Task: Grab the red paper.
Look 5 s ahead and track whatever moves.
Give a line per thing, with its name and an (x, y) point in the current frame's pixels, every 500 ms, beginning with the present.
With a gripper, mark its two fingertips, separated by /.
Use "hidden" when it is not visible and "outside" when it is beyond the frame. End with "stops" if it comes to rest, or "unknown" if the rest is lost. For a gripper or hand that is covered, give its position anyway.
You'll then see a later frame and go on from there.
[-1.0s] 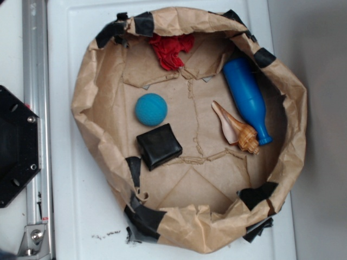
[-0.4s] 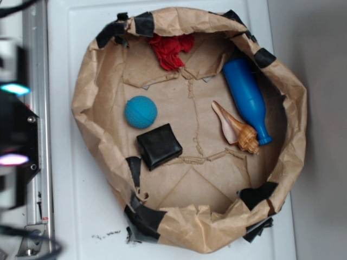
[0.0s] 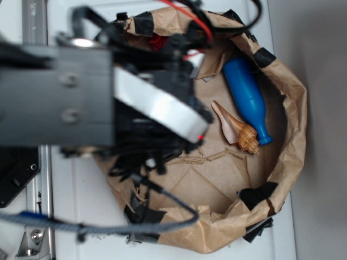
black robot gripper: (176, 68)/(149, 127) (195, 67)/(166, 122) (202, 65)/(175, 116) (200, 53)/(175, 92) (191, 31)/(169, 64) (191, 31)/(169, 64) (183, 42)/(176, 53) (183, 41)/(176, 51) (187, 64)/(178, 76) (217, 99)/(204, 114) (200, 68)/(175, 95)

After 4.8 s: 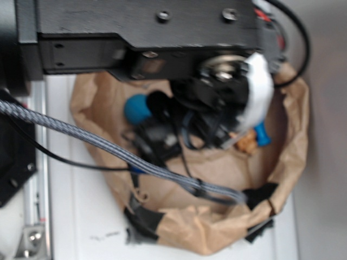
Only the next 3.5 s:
crumpled red paper: hidden hidden (187, 58) hidden hidden hidden hidden (204, 61)
black robot gripper: (207, 79)/(189, 100) (188, 51)/(156, 87) (187, 46)/(152, 79) (191, 39)/(162, 71) (195, 38)/(172, 67) (201, 45)/(182, 68) (207, 53)/(192, 69) (211, 58)/(201, 70)

